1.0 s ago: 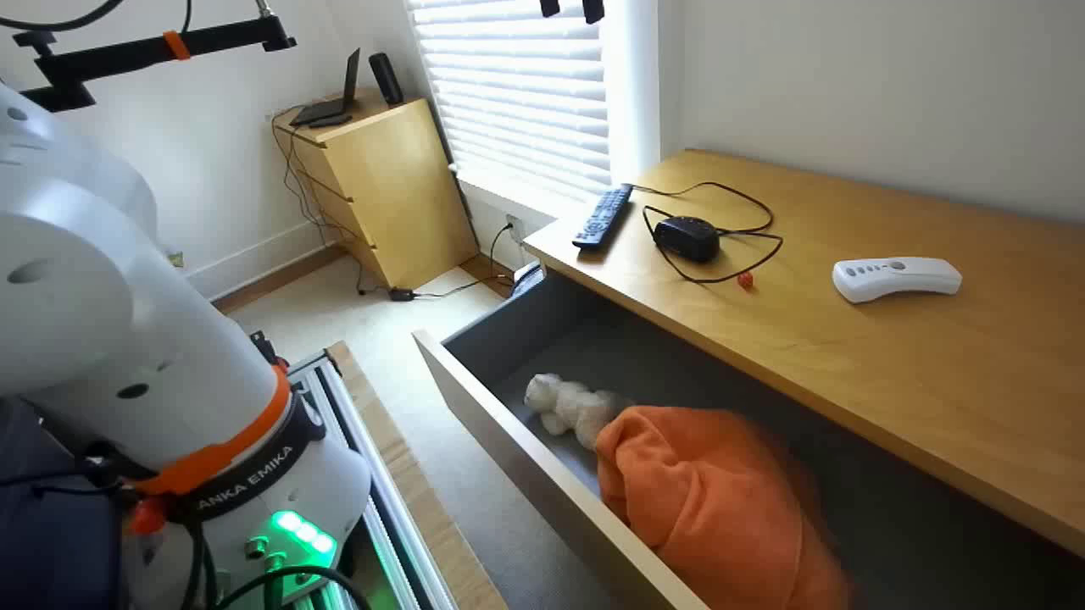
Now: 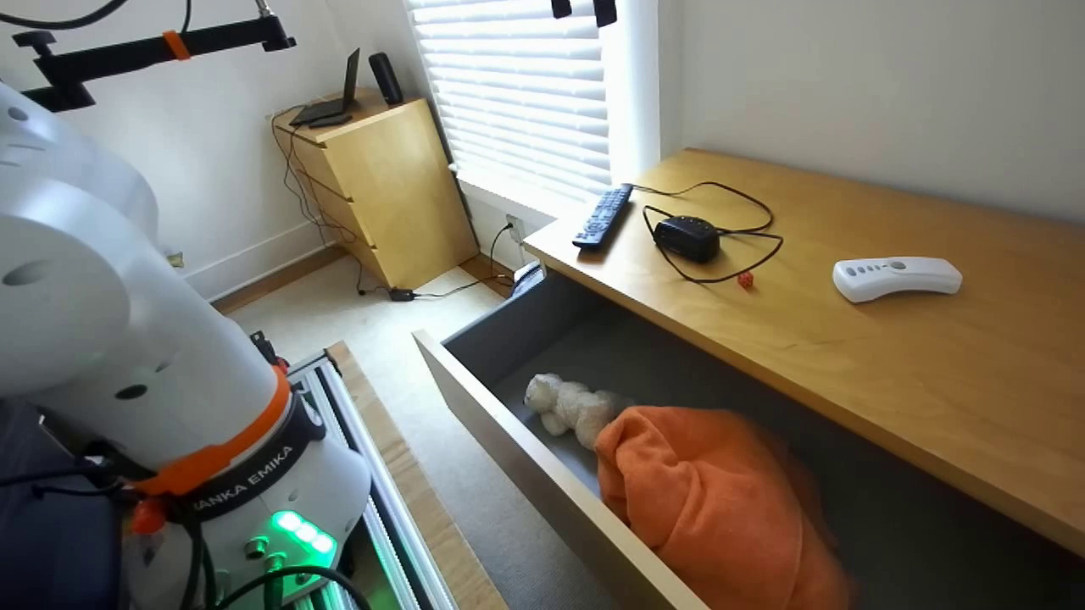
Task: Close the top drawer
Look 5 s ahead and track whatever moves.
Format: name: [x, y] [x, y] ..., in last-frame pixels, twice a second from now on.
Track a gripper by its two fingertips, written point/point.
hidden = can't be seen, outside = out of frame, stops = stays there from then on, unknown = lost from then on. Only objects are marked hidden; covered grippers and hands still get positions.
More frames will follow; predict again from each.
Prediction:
wooden drawer with gray interior: [704, 466] [704, 466] [704, 466] [704, 466] [704, 466] [704, 466] [704, 466] [704, 466] [705, 465] [717, 465] [743, 467]
orange cloth: [719, 512] [719, 512] [719, 512] [719, 512] [719, 512] [719, 512] [719, 512] [719, 512] [721, 510] [735, 501] [763, 478]
black robot gripper: [561, 17]/[607, 25] [623, 117]/[676, 142] [633, 266]/[693, 295] [611, 416]/[674, 456] [614, 495]/[681, 541] [621, 523]/[690, 566] [629, 552]/[699, 591] [636, 578]/[707, 608] outside outside outside

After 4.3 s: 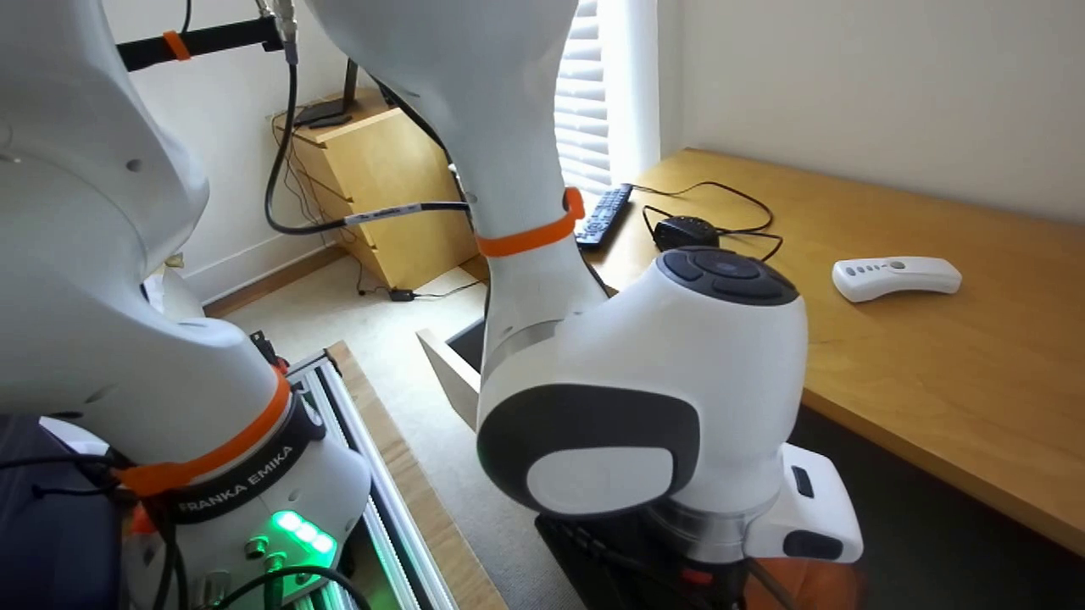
wooden drawer with gray interior: [709, 464] [734, 466] [759, 468] [777, 469] [780, 469] [791, 471] [808, 477] stops
orange cloth: [726, 508] [754, 485] [781, 463] [801, 447] [804, 445] [823, 431] hidden hidden hidden hidden hidden
black robot gripper: outside outside outside [655, 491]/[715, 537] [660, 483]/[721, 529] [675, 470]/[735, 514] [693, 441]/[749, 484] [690, 430]/[747, 472] [683, 421]/[741, 463] [677, 412]/[736, 455] [669, 388]/[728, 429]

